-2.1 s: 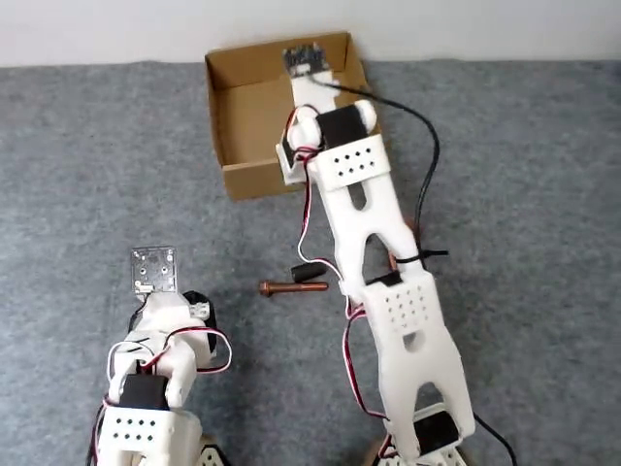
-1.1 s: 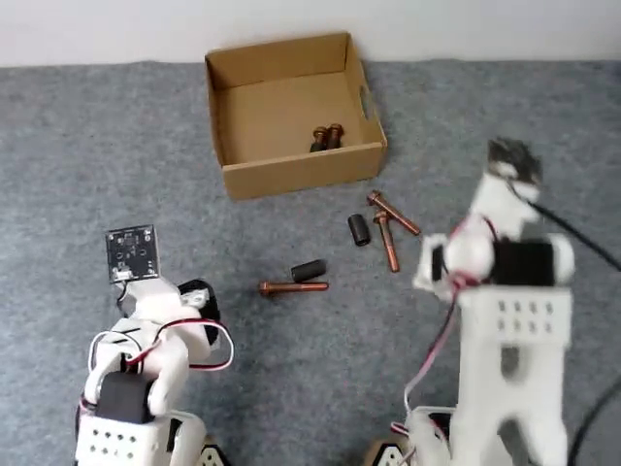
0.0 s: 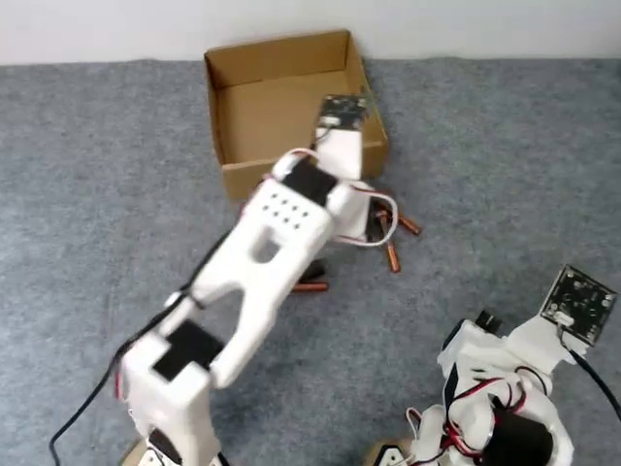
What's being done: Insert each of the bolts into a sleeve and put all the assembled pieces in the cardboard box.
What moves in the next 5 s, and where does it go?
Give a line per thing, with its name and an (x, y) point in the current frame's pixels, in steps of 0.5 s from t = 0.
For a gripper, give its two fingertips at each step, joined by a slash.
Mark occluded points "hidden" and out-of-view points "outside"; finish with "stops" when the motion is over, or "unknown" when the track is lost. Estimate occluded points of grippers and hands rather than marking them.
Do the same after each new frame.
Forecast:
copper bolt: (387, 241) (387, 241) (384, 241) (371, 242) (351, 252) (336, 277) (324, 297) (327, 297) (331, 303) (323, 303) (298, 282)
copper bolt: (293, 287) (293, 287) (293, 287) (293, 287) (290, 291) (284, 302) (278, 310) stops
black sleeve: (485, 323) (485, 323) (484, 322) (484, 322) (484, 322) (484, 322) (484, 322) (484, 322) (484, 322) (461, 318) (402, 307)
black sleeve: (309, 271) (309, 271) (309, 271) (308, 271) (302, 274) (289, 281) (279, 287) stops
left gripper: (340, 221)/(375, 226) (358, 229)/(393, 234) (366, 234)/(399, 240) (351, 240)/(382, 247) (331, 256)/(363, 263) (321, 278)/(355, 289) (313, 296)/(349, 309) (321, 289)/(347, 300) (327, 288)/(342, 295) (315, 287)/(331, 293) (285, 265)/(304, 268)
right gripper: (475, 321)/(497, 324) (474, 321)/(496, 324) (474, 320)/(496, 323) (474, 320)/(496, 323) (474, 320)/(496, 323) (474, 320)/(496, 323) (474, 320)/(496, 323) (474, 320)/(496, 323) (474, 320)/(496, 323) (450, 318)/(473, 318) (390, 312)/(414, 307)

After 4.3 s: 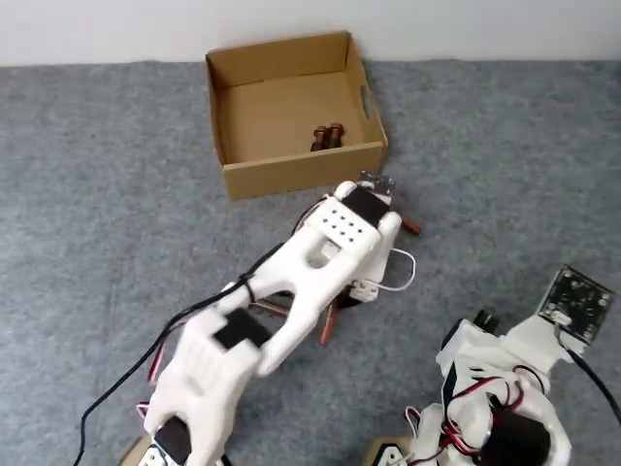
copper bolt: (333, 312) (308, 290) (284, 269) (267, 257) (267, 263) (283, 280) (309, 269) (336, 207) (362, 145) (345, 110) (336, 116)
black sleeve: (484, 322) (425, 311) (366, 301) (321, 297) (305, 301) (305, 305) (315, 283) (339, 218) (364, 152) hidden hidden
left gripper: (327, 296)/(342, 303) (297, 274)/(315, 278) (267, 252)/(288, 253) (245, 241)/(269, 239) (243, 250)/(270, 248) (262, 271)/(293, 279) (267, 291)/(299, 310) (232, 295)/(255, 304) (196, 299)/(210, 298) (186, 297)/(198, 294) (183, 296)/(195, 293)
right gripper: (474, 320)/(496, 323) (414, 314)/(438, 311) (355, 308)/(379, 299) (309, 308)/(333, 292) (292, 313)/(314, 290) (292, 313)/(313, 288) (304, 287)/(324, 263) (328, 219)/(349, 204) (353, 151)/(374, 146) (337, 117)/(357, 113) (329, 123)/(350, 117)

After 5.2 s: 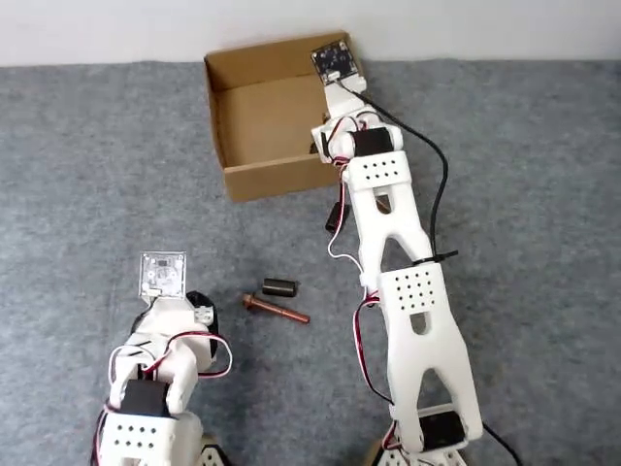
copper bolt: (338, 127) hidden hidden hidden hidden hidden (353, 126) stops
black sleeve: (338, 217) (338, 217) (338, 217) (337, 217) (337, 205) (340, 178) hidden (468, 318) stops
left gripper: (182, 296)/(194, 293) (182, 295)/(193, 292) (181, 295)/(193, 292) (180, 294)/(192, 291) (184, 294)/(196, 291) (192, 295)/(205, 293) (194, 301)/(217, 301) (222, 310)/(248, 306) (233, 313)/(261, 307) (240, 306)/(269, 304) (243, 299)/(274, 300)
right gripper: (331, 134)/(353, 127) (328, 169)/(354, 163) (325, 203)/(355, 198) (324, 224)/(351, 220) (327, 209)/(347, 207) (346, 192)/(366, 192) (429, 246)/(447, 252) (453, 307)/(474, 313) (455, 316)/(478, 321) stops

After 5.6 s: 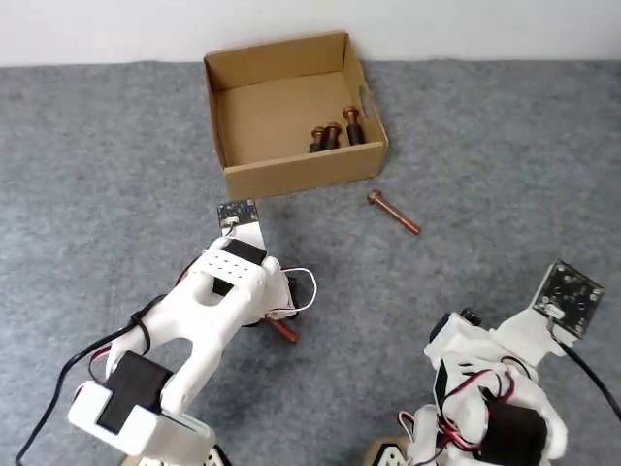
copper bolt: (271, 319) (268, 324) (254, 329) (252, 323) (242, 278) (237, 245) (258, 255) (272, 260) (271, 258) (271, 256) (278, 259)
black sleeve: (467, 319) (467, 319) (467, 319) (455, 314) (413, 296) (371, 302) (336, 295) (312, 290) stops
left gripper: (243, 319)/(271, 316) (235, 319)/(265, 314) (241, 316)/(259, 312) (239, 302)/(259, 302) (223, 261)/(246, 260) (212, 234)/(238, 229) (231, 242)/(258, 237) (244, 245)/(271, 241) (244, 241)/(270, 236) (245, 237)/(271, 232) (253, 243)/(281, 239)
right gripper: (455, 317)/(477, 321) (455, 317)/(477, 321) (455, 317)/(477, 321) (442, 315)/(467, 316) (398, 300)/(425, 299) (357, 309)/(383, 299) (321, 304)/(344, 286) (297, 300)/(318, 275) stops

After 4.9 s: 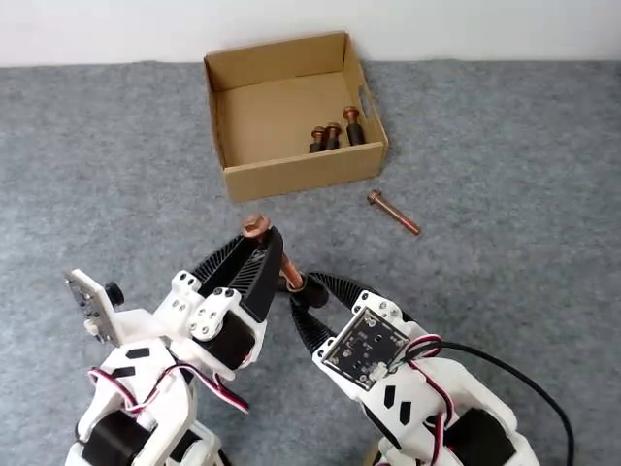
copper bolt: (275, 252) (292, 286) (332, 269) (341, 204) (331, 106) hidden hidden hidden (327, 135) (327, 135) hidden
copper bolt: (393, 212) (393, 212) (393, 212) (393, 212) (393, 212) (393, 212) (393, 212) hidden hidden (389, 214) (369, 226)
black sleeve: (308, 290) (310, 295) (340, 277) (344, 211) (332, 113) hidden hidden hidden (329, 142) (329, 142) hidden
copper bolt with black sleeve: (318, 142) (318, 142) (318, 142) (318, 142) (318, 142) hidden hidden hidden (306, 146) stops
left gripper: (248, 235)/(276, 229) (273, 278)/(301, 281) (244, 276)/(277, 280) (211, 281)/(238, 283) (176, 290)/(188, 287) stops
right gripper: (293, 301)/(314, 276) (295, 306)/(312, 279) (323, 280)/(347, 259) (329, 212)/(354, 198) (322, 116)/(343, 110) (320, 127)/(341, 121) (317, 138)/(340, 132) (339, 156)/(364, 148) (361, 182)/(387, 173) (370, 213)/(394, 203) (353, 223)/(373, 215)

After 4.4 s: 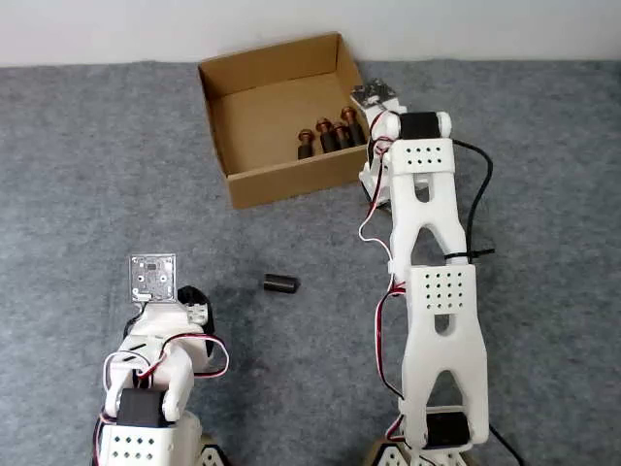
copper bolt: (393, 212) (373, 224) (353, 236) (316, 245) (314, 247) hidden hidden hidden hidden (314, 247) (314, 247)
black sleeve: (280, 283) (280, 283) (280, 283) (280, 283) (280, 283) (280, 283) (280, 286) (303, 262) hidden hidden hidden
left gripper: (177, 292)/(189, 288) (177, 292)/(189, 288) (177, 292)/(189, 288) (173, 291)/(185, 287) (162, 288)/(174, 284) (150, 286)/(162, 282) (147, 285)/(159, 282) (163, 282)/(175, 278) (202, 265)/(222, 262) (246, 246)/(275, 243) (272, 235)/(304, 234)
right gripper: (374, 211)/(398, 201) (357, 221)/(377, 213) (340, 232)/(356, 224) (300, 234)/(320, 225) (285, 248)/(309, 233) (271, 286)/(290, 266) (269, 294)/(284, 277) (293, 268)/(308, 254) (358, 275)/(375, 267) (431, 291)/(450, 290) (462, 301)/(481, 303)

